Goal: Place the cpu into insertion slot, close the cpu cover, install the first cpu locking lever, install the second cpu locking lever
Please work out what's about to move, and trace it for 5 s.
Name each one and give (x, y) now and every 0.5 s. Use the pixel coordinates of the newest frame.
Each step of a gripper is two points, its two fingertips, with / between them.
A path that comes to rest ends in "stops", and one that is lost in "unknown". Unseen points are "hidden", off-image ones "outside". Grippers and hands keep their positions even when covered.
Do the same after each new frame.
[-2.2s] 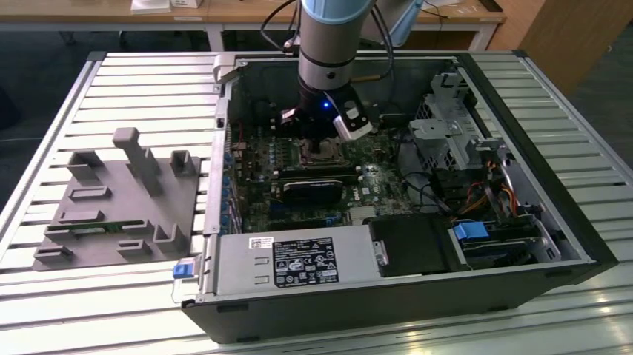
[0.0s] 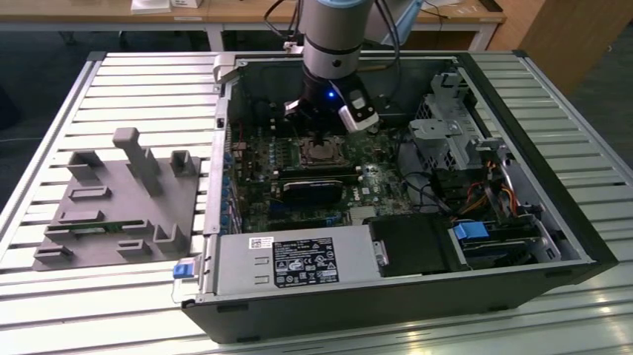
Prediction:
gripper: (317, 145)/(317, 145) (321, 145)/(321, 145) (322, 142)/(322, 142) (322, 138)/(322, 138) (323, 134)/(323, 134) (323, 133)/(323, 133) (323, 133)/(323, 133) (323, 133)/(323, 133) (323, 133)/(322, 133) (319, 133)/(319, 133) (316, 134)/(316, 134)

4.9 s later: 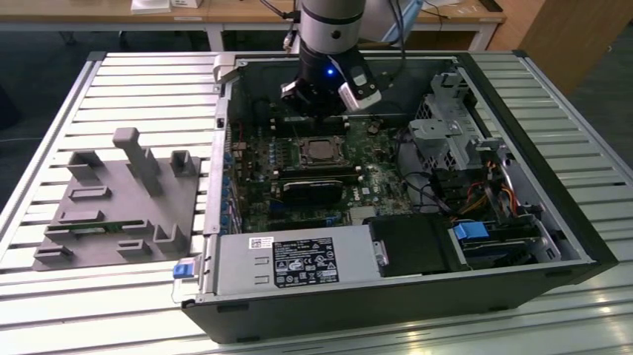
gripper: (316, 134)/(316, 134) (313, 134)/(313, 134) (310, 134)/(310, 134) (305, 134)/(305, 134) (299, 135)/(299, 135) (297, 135)/(297, 135) (296, 133)/(296, 133) (291, 131)/(291, 131) (286, 130)/(286, 130) (284, 126)/(284, 126) (282, 122)/(282, 122)

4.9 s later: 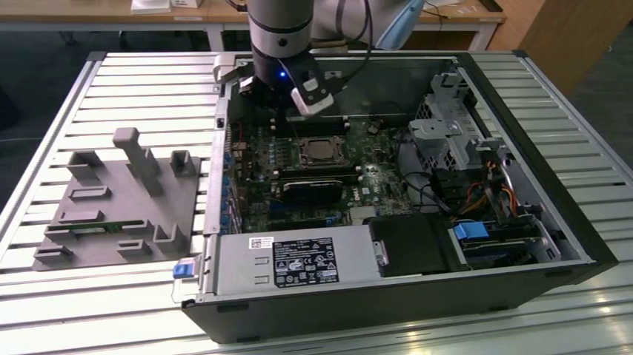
metal cpu locking lever: (294, 128) (294, 128) (294, 128) (294, 128) (297, 126) (308, 127) (315, 129) stops
gripper: (282, 122)/(282, 122) (282, 122)/(282, 122) (282, 122)/(282, 122) (285, 121)/(284, 121) (292, 121)/(292, 121) (301, 121)/(301, 121) (310, 121)/(310, 121) (314, 121)/(314, 121) (315, 121)/(315, 121) (319, 121)/(319, 121) (322, 122)/(322, 122)

